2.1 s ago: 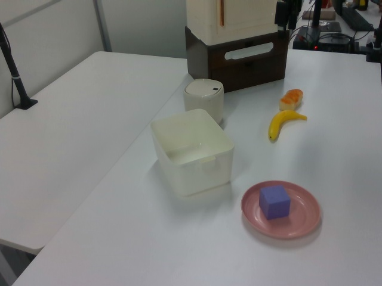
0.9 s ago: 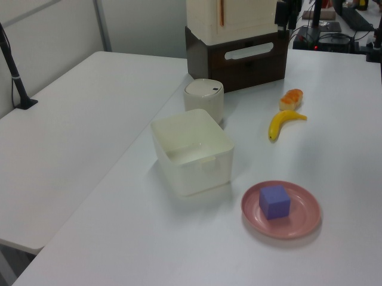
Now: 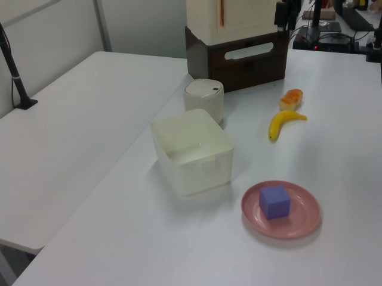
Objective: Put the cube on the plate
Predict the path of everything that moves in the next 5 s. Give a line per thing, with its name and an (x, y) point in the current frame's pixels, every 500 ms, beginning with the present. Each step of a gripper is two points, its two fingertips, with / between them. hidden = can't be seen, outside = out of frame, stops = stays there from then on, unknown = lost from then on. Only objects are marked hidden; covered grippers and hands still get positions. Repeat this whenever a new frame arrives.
gripper: (291, 29)/(281, 38) (290, 28)/(284, 38) (299, 31)/(298, 41) (293, 54)/(300, 67) (296, 75)/(305, 93) (291, 121)/(303, 143) (284, 156)/(298, 181) (279, 171)/(294, 197) (274, 181)/(288, 207) (276, 189)/(287, 209) (275, 188)/(282, 204)

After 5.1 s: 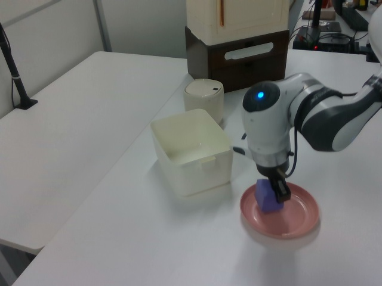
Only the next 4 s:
purple cube: (269, 195) (272, 183) (285, 193) (282, 194) stops
gripper: (274, 183)/(281, 199) (276, 171)/(283, 187) (278, 166)/(289, 193) (278, 162)/(287, 190) (269, 105)/(269, 129) (284, 41)/(274, 56) (304, 19)/(292, 27) (293, 26)/(281, 34) (290, 28)/(277, 35)

